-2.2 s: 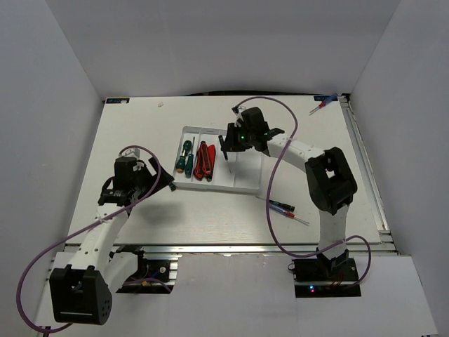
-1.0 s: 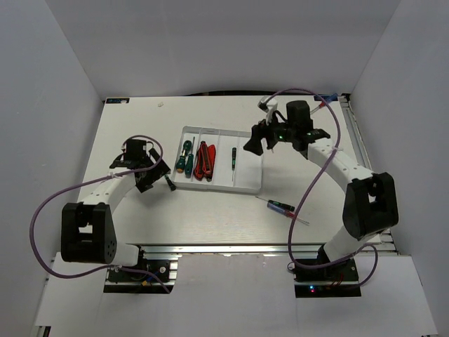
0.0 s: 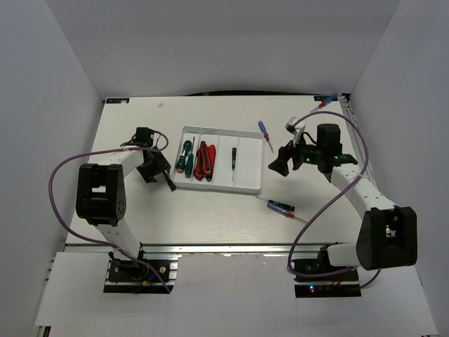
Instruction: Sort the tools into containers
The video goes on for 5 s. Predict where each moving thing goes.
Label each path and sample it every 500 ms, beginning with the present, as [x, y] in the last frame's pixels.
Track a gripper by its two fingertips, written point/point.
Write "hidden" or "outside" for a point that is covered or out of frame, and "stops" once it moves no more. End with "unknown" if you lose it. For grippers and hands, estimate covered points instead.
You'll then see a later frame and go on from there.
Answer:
black-green precision screwdriver 2: [167, 178] [162, 180] [162, 183] [167, 171] [195, 163] [222, 160] [226, 167] stops
robot's left gripper: [156, 180]/[168, 172] [159, 178]/[162, 176] [159, 178]/[160, 178] [164, 165]/[165, 165] [191, 151]/[192, 151] [223, 152]/[224, 152] [224, 159]/[230, 160] [220, 150]/[237, 153] [204, 153]/[224, 155] [186, 167]/[206, 166] [185, 170]/[206, 168]
robot's right gripper: [269, 165]/[280, 152] [271, 163]/[283, 151] [272, 163]/[285, 151] [273, 163]/[286, 151] [274, 164]/[286, 151] [275, 164]/[288, 150] [279, 167]/[292, 152] [285, 162]/[296, 147] [296, 209]/[296, 189] [294, 214]/[294, 196] [296, 208]/[296, 192]

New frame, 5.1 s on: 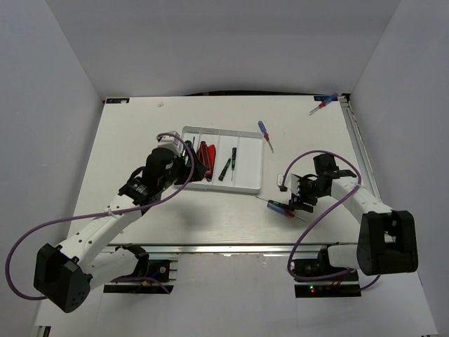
black-green precision screwdriver 3: [278, 204] [278, 204] [278, 204] [278, 199] [277, 196] [276, 187] [242, 162] [233, 151] [225, 154] [219, 159] [219, 159]
robot's left gripper: [185, 170]/[206, 168] [185, 171]/[206, 168] [185, 171]/[206, 168] [185, 171]/[206, 168] [185, 171]/[206, 168] [184, 171]/[204, 168] [183, 170]/[204, 167] [177, 170]/[197, 166] [178, 173]/[198, 168] [197, 177]/[216, 174] [258, 190]/[269, 206]
robot's right gripper: [295, 208]/[296, 192] [293, 212]/[293, 196] [291, 211]/[292, 196] [288, 205]/[289, 193] [285, 199]/[286, 196] [286, 188]/[286, 185] [248, 167]/[249, 164] [234, 153]/[237, 153] [225, 158]/[234, 159] [224, 158]/[235, 150] [294, 160]/[300, 141]

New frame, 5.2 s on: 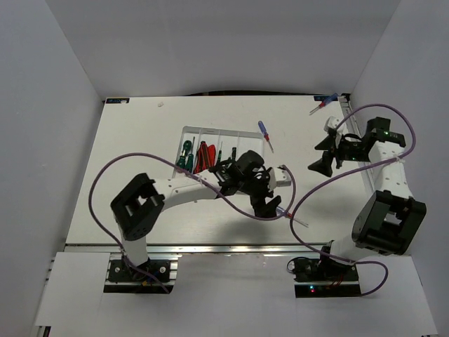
blue-red screwdriver 1: [285, 213] [285, 213] [284, 213] [281, 197] [266, 166] [246, 156] [247, 164] stops
robot's left gripper: [273, 197]/[277, 217] [286, 207]/[282, 225] [284, 213]/[283, 217] [286, 200]/[286, 204] [257, 155]/[260, 157] [245, 157]/[249, 157] [240, 157]/[255, 159] [224, 153]/[244, 157] [207, 158]/[228, 162] stops
robot's right gripper: [307, 167]/[314, 148] [320, 176]/[328, 158] [322, 178]/[331, 161] [323, 175]/[332, 158] [323, 173]/[332, 156] [316, 165]/[330, 152] [318, 130]/[338, 129] [318, 105]/[336, 112] [318, 105]/[331, 111] [311, 105]/[322, 110] [311, 107]/[320, 111]

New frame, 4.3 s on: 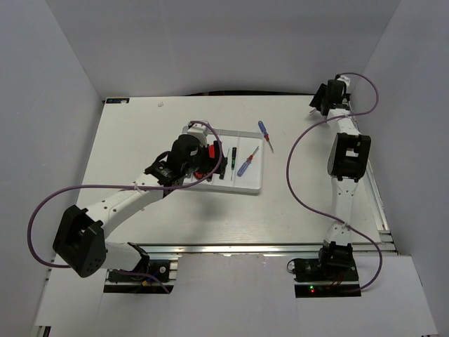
blue-red screwdriver 2: [325, 103] hidden hidden hidden [316, 115] [291, 130] [257, 147] [252, 152] [255, 164] stops
robot's left gripper: [205, 158]/[226, 161] [204, 159]/[225, 162] [203, 158]/[224, 161] [202, 157]/[223, 160] [199, 156]/[221, 160] [199, 159]/[220, 162] [196, 157]/[217, 160] [192, 160]/[213, 163] stops
robot's right gripper: [314, 103]/[326, 108] [311, 105]/[320, 109] [312, 111]/[317, 113] [314, 114]/[314, 114] [315, 130]/[316, 130] [300, 146]/[300, 146] [265, 166]/[266, 166] [264, 169]/[264, 168] [257, 172]/[262, 171] [251, 144]/[259, 139] [258, 135]/[267, 131]

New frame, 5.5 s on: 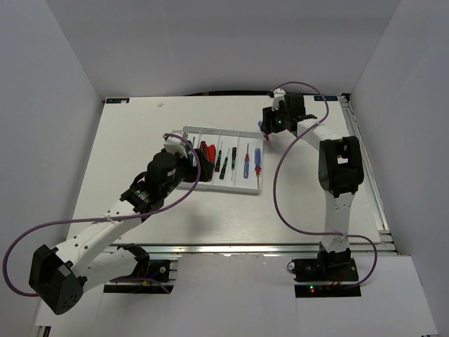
blue-red screwdriver 3: [265, 134] [265, 134] [265, 134] [269, 134] [275, 133] [266, 143] [257, 154] [248, 162] [241, 167] stops
robot's left gripper: [192, 162]/[213, 164] [193, 164]/[213, 165] [193, 165]/[214, 166] [193, 165]/[214, 166] [194, 165]/[215, 166] [195, 163]/[216, 164] [196, 162]/[217, 163] [194, 162]/[214, 163] [194, 162]/[214, 163] [195, 156]/[216, 158] [198, 145]/[219, 148]
robot's right gripper: [261, 129]/[270, 126] [262, 129]/[271, 127] [261, 131]/[270, 129] [265, 132]/[268, 131] [273, 131]/[276, 131] [277, 135]/[280, 135] [254, 153]/[257, 153] [245, 158]/[249, 158] [240, 157]/[254, 155] [254, 139]/[269, 126] [280, 122]/[299, 108]

